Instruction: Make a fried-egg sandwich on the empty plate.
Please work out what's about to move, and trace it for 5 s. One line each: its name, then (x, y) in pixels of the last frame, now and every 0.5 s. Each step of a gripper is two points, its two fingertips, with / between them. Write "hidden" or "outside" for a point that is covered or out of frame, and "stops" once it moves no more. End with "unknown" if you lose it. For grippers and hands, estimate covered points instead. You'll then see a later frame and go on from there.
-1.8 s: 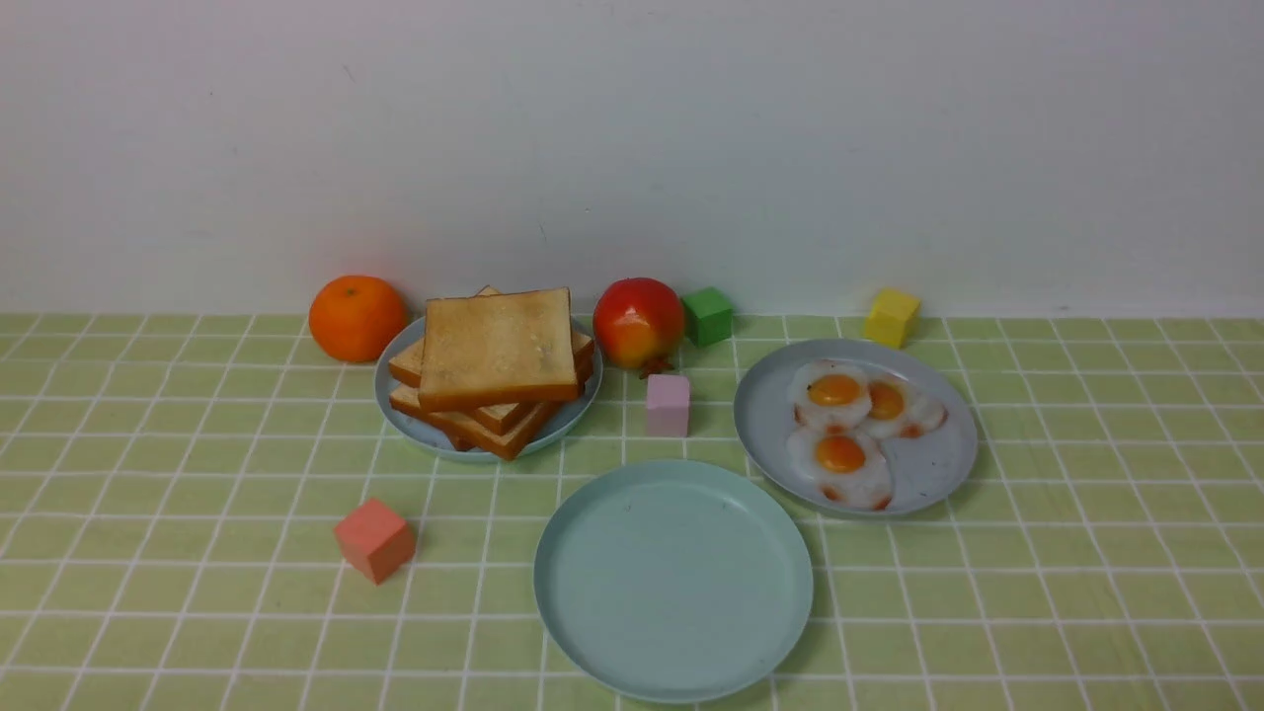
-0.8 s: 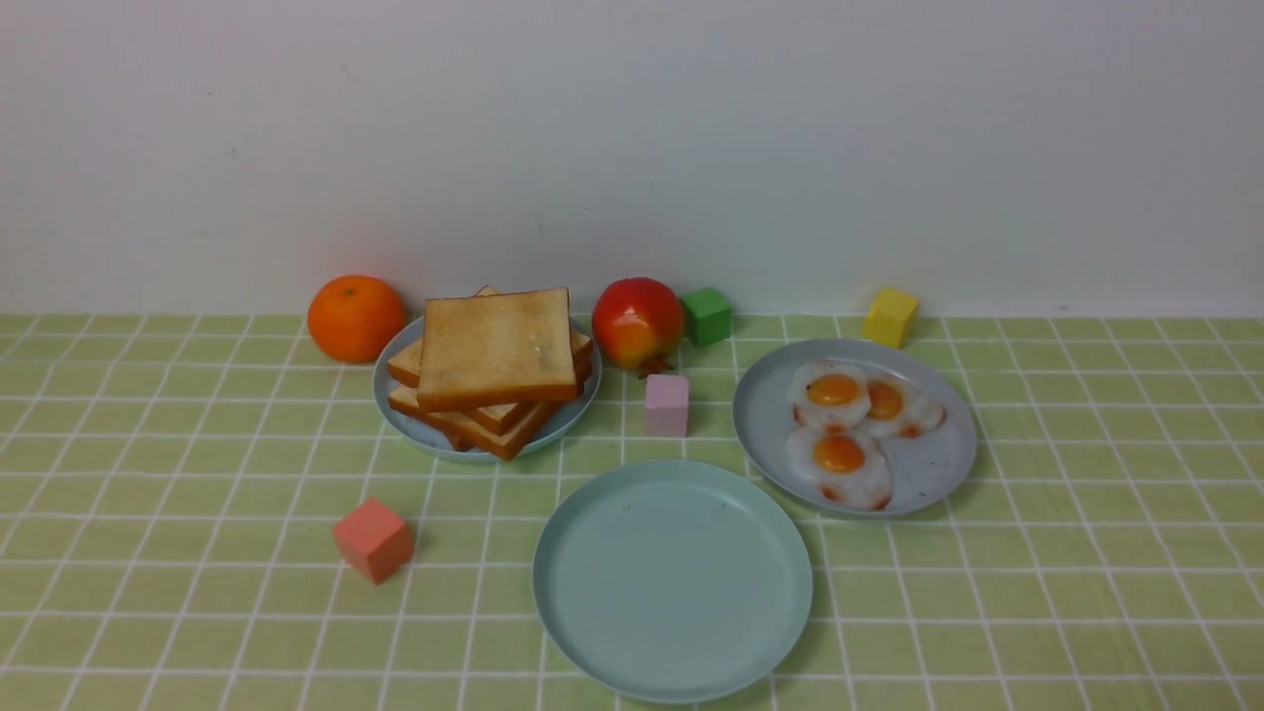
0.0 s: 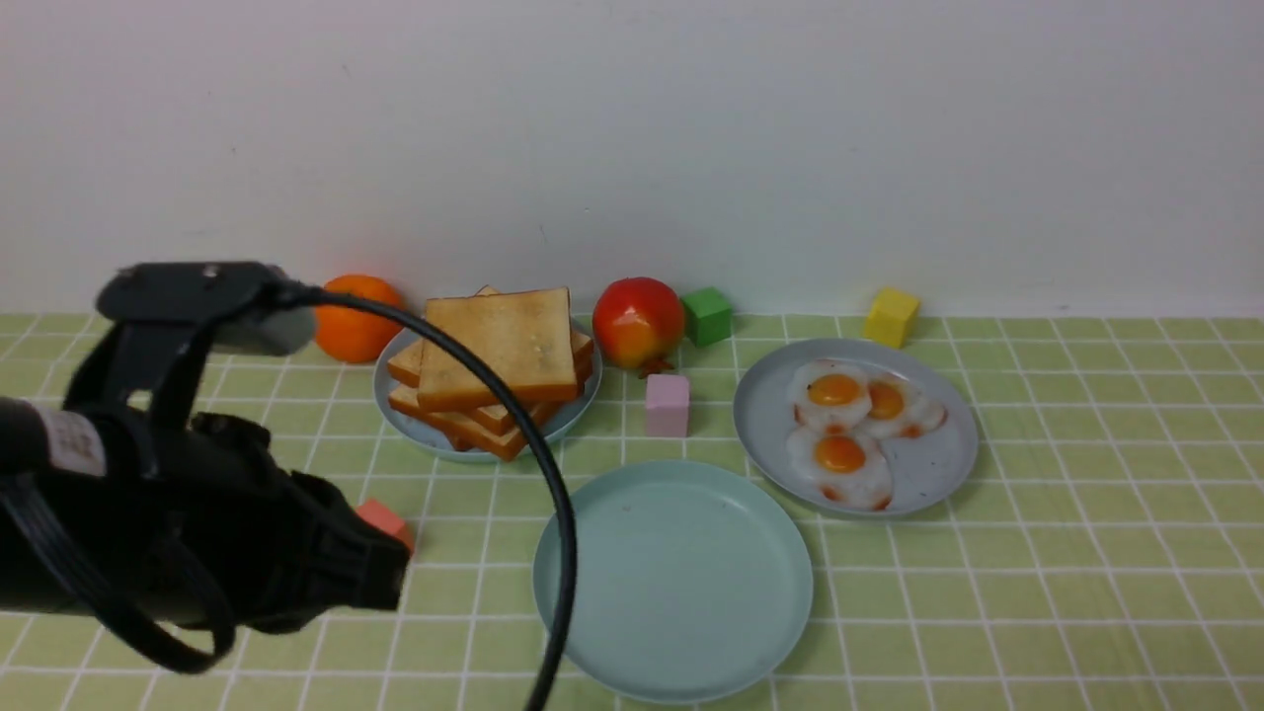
toast slice: (498, 350) (498, 350) (496, 352) (495, 356) (494, 356) (488, 357) (564, 455) (652, 562) (667, 579) stops
robot's left gripper: (382, 560)/(382, 560) (498, 434)/(498, 435) (530, 332)/(561, 355) (533, 354)/(588, 414) (536, 372)/(579, 425) (557, 376)/(557, 376) (570, 324)/(570, 324) (725, 562)/(725, 562) (723, 549)/(744, 587) (720, 388)/(759, 417) (380, 578)/(380, 578)
robot's right gripper: outside outside outside outside outside outside outside outside outside (1192, 501)/(1204, 496) (929, 443)/(941, 432)

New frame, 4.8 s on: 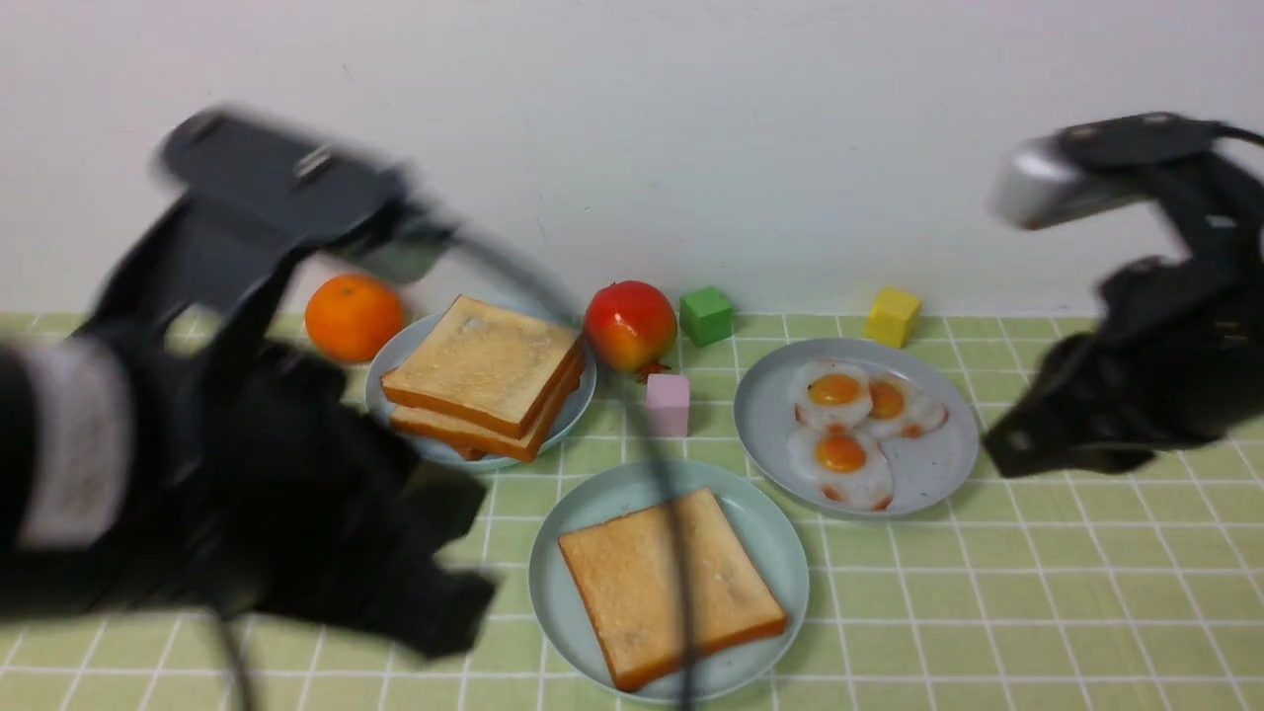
fried egg: (831, 395) (831, 395) (831, 395) (831, 395) hidden (831, 381) (831, 381) (831, 381) (831, 381) (830, 378) (818, 372)
robot's left gripper: (468, 501)/(468, 501) (325, 545)/(325, 545) (312, 594)/(312, 594) (313, 570)/(313, 570) (316, 573)/(316, 573) (315, 573)/(316, 574) (315, 572)/(317, 574) (317, 576)/(320, 579) stops
robot's right gripper: (997, 457)/(1007, 452) (871, 463)/(892, 419) (847, 447)/(853, 384) (842, 454)/(844, 393) (838, 438)/(838, 408) (866, 404)/(866, 404) (869, 332)/(872, 332) (815, 374)/(876, 410) (807, 370)/(858, 406) (812, 359)/(858, 392) (829, 373)/(841, 381)

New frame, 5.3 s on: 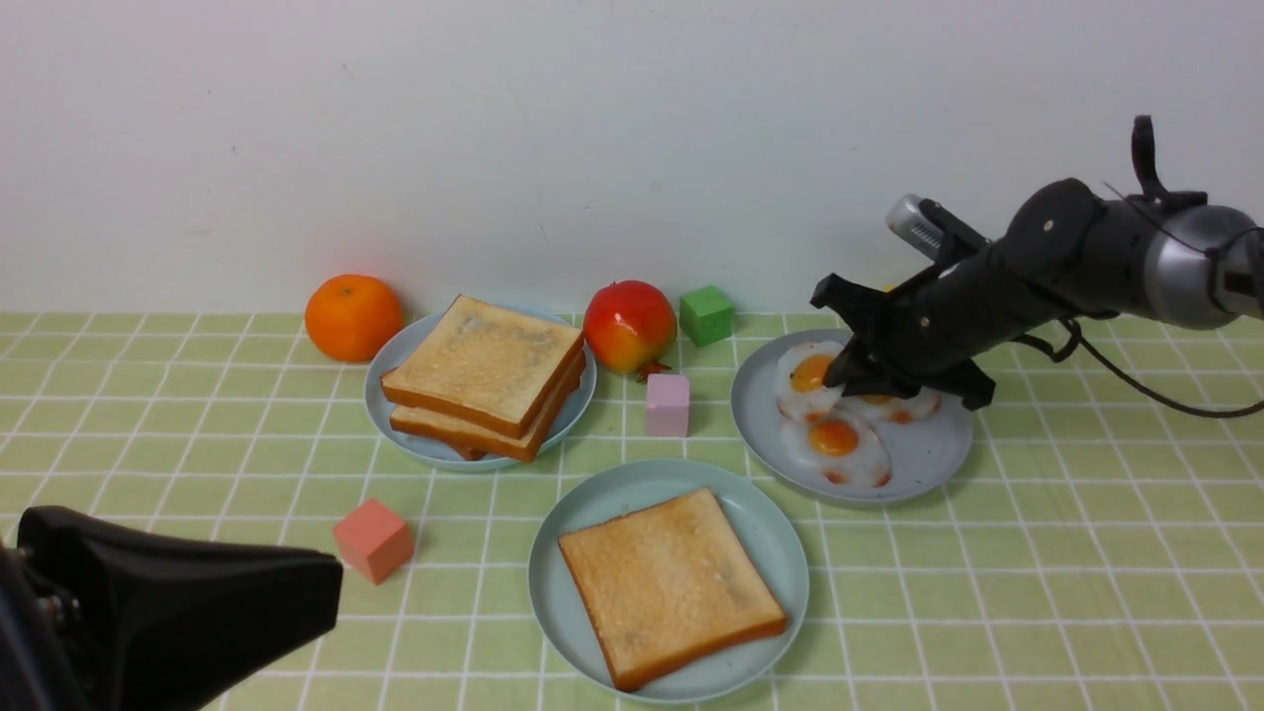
toast slice: (482, 365) (482, 365) (482, 365) (482, 365) (482, 365) (482, 366) (482, 369) (482, 371) (482, 366) (558, 426) (654, 502)
fried egg: (814, 377) (808, 389) (628, 589) (649, 600) (662, 606) stops
robot's left gripper: (322, 585)/(328, 589) (295, 546)/(302, 551) (278, 523)/(286, 528) (277, 525)/(285, 530) (295, 533)/(305, 539) (471, 474)/(471, 474) (508, 350)/(518, 355) (503, 379)/(549, 407) (520, 385)/(535, 394) (506, 274)/(509, 276) (633, 544)/(634, 549)
robot's right gripper: (829, 375)/(838, 381) (842, 363)/(854, 367) (658, 581)/(669, 585) (647, 556)/(673, 565) (752, 495)/(797, 508) (1097, 479)/(1103, 478) (1254, 493)/(1262, 490) (1258, 507)/outside (1258, 512)/outside outside outside

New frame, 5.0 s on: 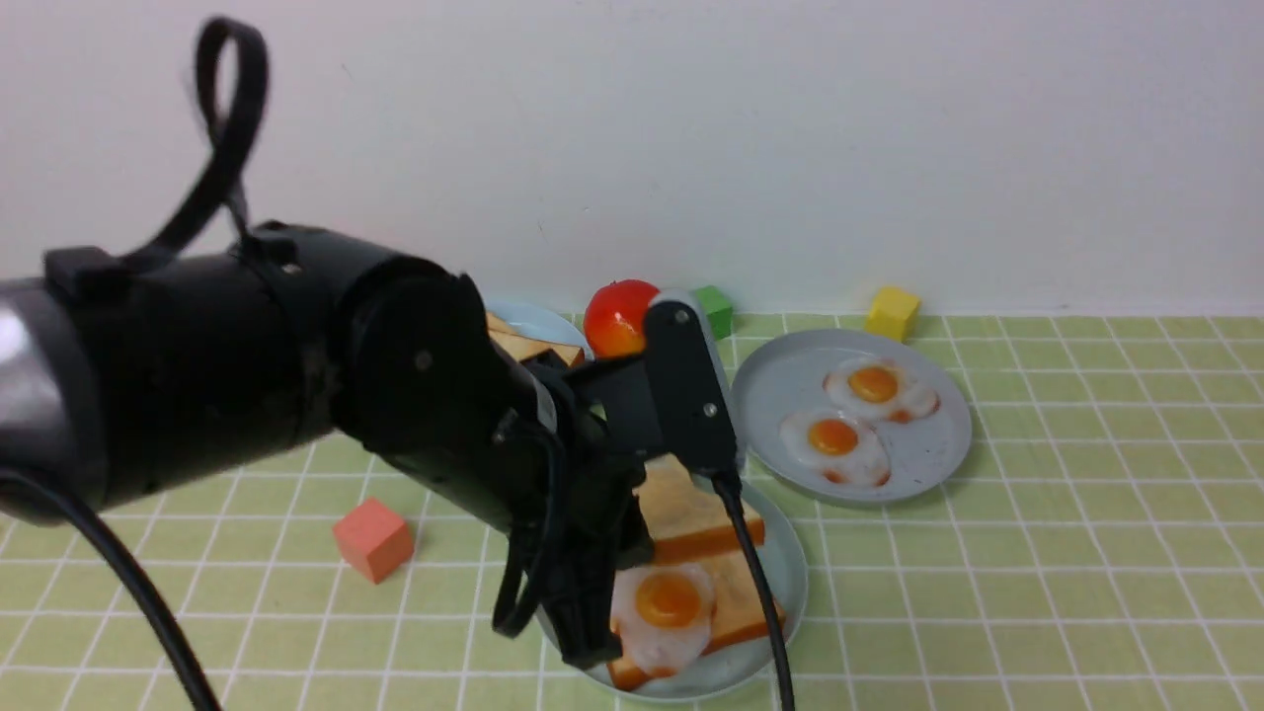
toast slice: (654, 502) (661, 534) (667, 565) (673, 581) stops
robot's left gripper: (633, 544)/(634, 549) (676, 598)/(677, 602) (674, 607)/(677, 624) (673, 586)/(686, 653) (640, 330)/(640, 330) (178, 631)/(178, 631) (220, 702)/(220, 702) (220, 702)/(220, 702) (220, 702)/(220, 702) (219, 701)/(220, 702) (209, 685)/(210, 686)

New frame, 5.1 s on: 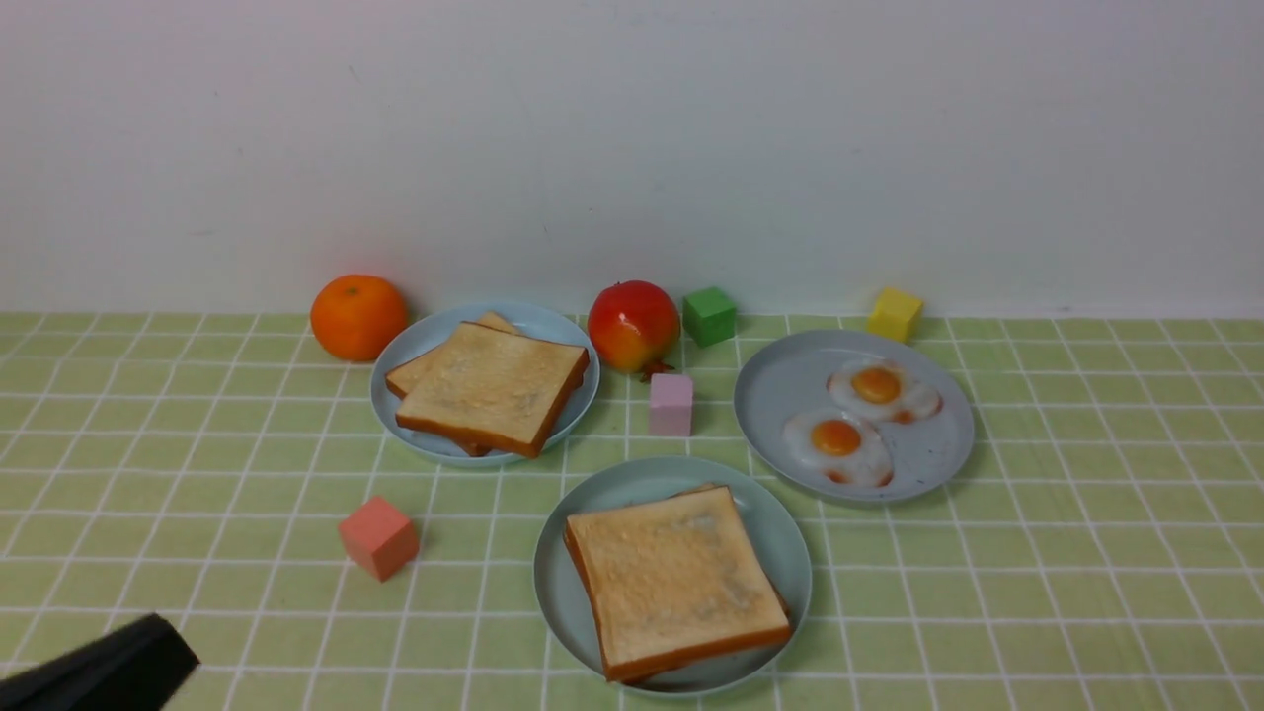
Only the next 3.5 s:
robot's left gripper: (179, 646)/(181, 648) outside outside outside outside stops

